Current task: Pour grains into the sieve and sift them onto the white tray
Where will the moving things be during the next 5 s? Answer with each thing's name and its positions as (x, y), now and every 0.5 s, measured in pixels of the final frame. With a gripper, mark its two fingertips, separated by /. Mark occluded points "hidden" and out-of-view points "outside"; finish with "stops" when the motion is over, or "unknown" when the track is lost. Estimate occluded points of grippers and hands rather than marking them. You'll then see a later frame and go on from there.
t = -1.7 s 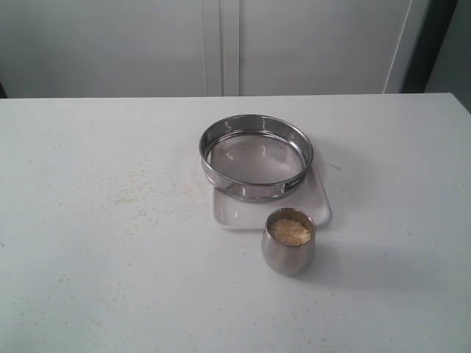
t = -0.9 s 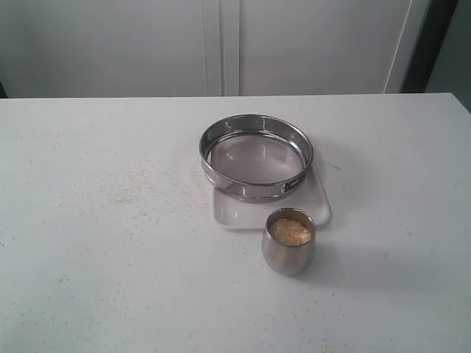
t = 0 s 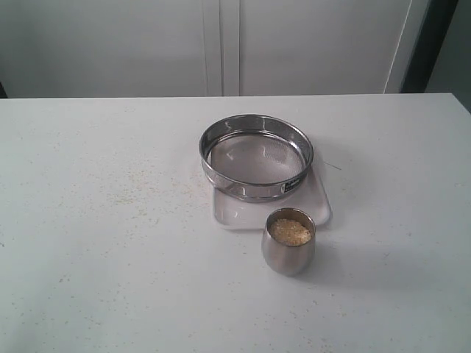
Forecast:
robot's left gripper: outside outside outside outside outside outside/(2, 100) (77, 164)/(79, 165) (141, 209)/(142, 211) (190, 220)/(191, 222) (235, 222)/(236, 224) (240, 222)/(242, 224)

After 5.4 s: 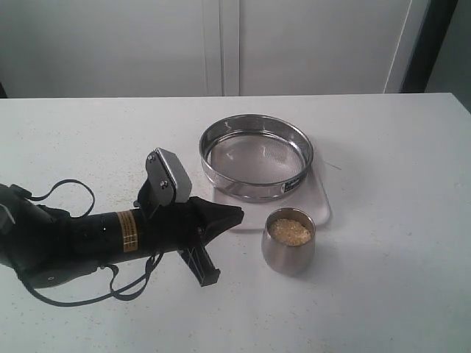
small steel cup: (288, 241) (288, 241) (288, 241) (290, 238) (291, 235) (291, 235) (290, 235) (289, 233) (286, 230) stops
robot's left gripper: (244, 215)/(245, 217) (236, 203)/(259, 247) (233, 202)/(263, 256) (261, 206)/(294, 259) (282, 201)/(316, 254) (296, 210)/(331, 261) (295, 212)/(331, 262) (290, 207)/(328, 253) (293, 210)/(324, 248) stops

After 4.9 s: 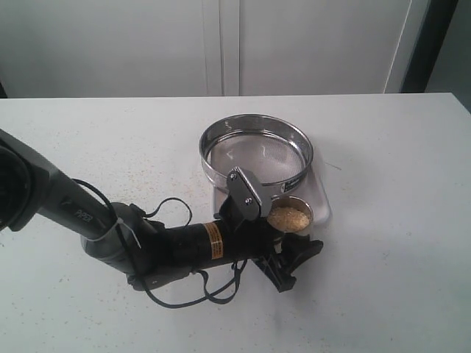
small steel cup: (287, 229) (288, 229) (280, 181) (222, 147) (190, 124) (190, 89) (184, 89) (186, 76) (204, 96) (215, 99) (212, 102)
robot's left gripper: (296, 209)/(327, 246) (299, 210)/(331, 245) (282, 166)/(321, 194) (219, 139)/(256, 159) (180, 108)/(219, 131) (188, 77)/(227, 101) (177, 76)/(212, 105) (179, 57)/(209, 93) (209, 79)/(225, 122) (229, 77)/(234, 122) (224, 73)/(225, 118)

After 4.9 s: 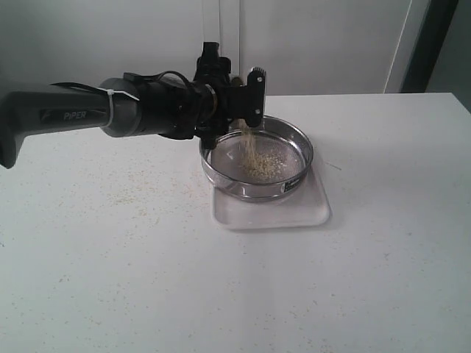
small steel cup: (214, 100) (202, 112) (219, 115) (223, 117) (224, 116) (222, 113) (222, 110) (219, 106) (218, 105) (212, 103) (205, 101)
robot's left gripper: (226, 73)/(227, 118) (207, 81)/(206, 124) (227, 85)/(224, 129) (234, 86)/(229, 130) (238, 85)/(225, 128) (236, 84)/(217, 124) (243, 87)/(213, 121) (242, 88)/(206, 115) (238, 84)/(202, 113) (238, 84)/(203, 114) (223, 79)/(194, 115)

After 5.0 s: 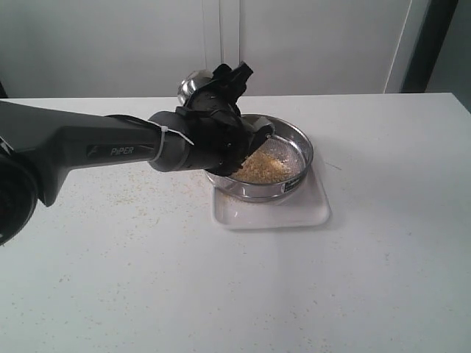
small steel cup: (205, 101) (204, 101) (202, 101) (177, 93) (155, 104) (142, 125) (133, 130) (124, 135) (117, 141) (117, 152) (116, 153)
robot's left gripper: (224, 79)/(194, 114) (213, 75)/(210, 121) (205, 82)/(229, 122) (163, 83)/(203, 102) (140, 98)/(183, 107) (127, 121)/(169, 126) (116, 128)/(156, 128) (104, 124)/(144, 125) (108, 134)/(147, 137) (108, 146)/(147, 150) (108, 145)/(146, 150)

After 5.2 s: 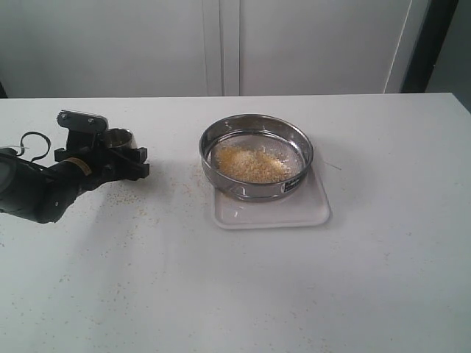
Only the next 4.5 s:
robot's left gripper: (108, 145)/(146, 151) (104, 145)/(147, 150) (99, 145)/(148, 152) (92, 126)/(143, 132) (75, 93)/(127, 98) (90, 141)/(93, 141) (71, 169)/(74, 170) (37, 232)/(40, 232) outside/(3, 261) outside

